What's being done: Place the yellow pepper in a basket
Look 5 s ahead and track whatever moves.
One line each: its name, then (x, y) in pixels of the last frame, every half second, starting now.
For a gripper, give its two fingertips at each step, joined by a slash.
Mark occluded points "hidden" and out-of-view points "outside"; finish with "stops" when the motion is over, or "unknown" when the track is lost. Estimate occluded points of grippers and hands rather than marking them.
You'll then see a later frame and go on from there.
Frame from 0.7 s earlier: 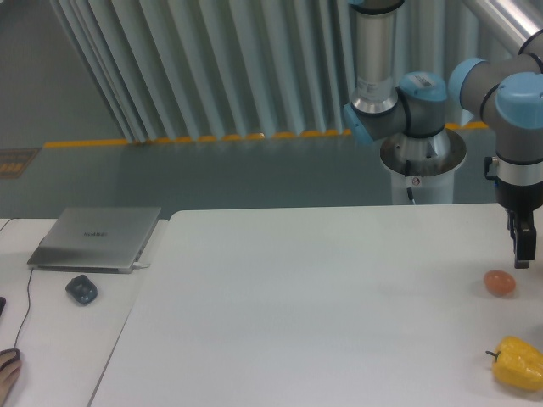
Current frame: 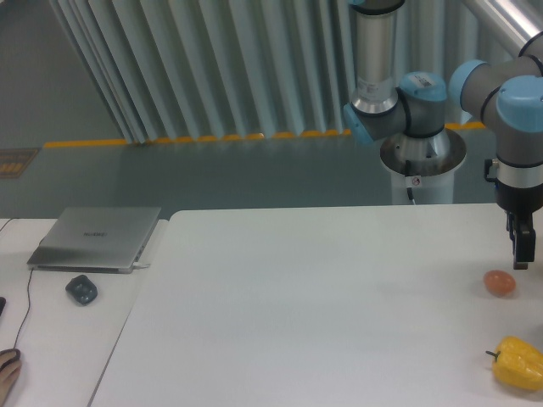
gripper: (520, 266)/(513, 231) (521, 272)/(514, 236) (523, 297)/(518, 261) (529, 341)/(531, 301) (529, 363)/(531, 322) (524, 372)/(527, 331) (524, 382)/(527, 339) (525, 386)/(528, 344) (524, 373)/(523, 357) (517, 336)/(517, 320) outside

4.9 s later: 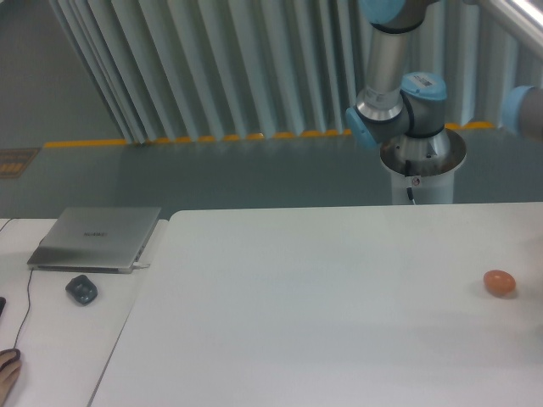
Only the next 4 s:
gripper: outside outside outside outside outside outside outside outside outside/(535, 213)

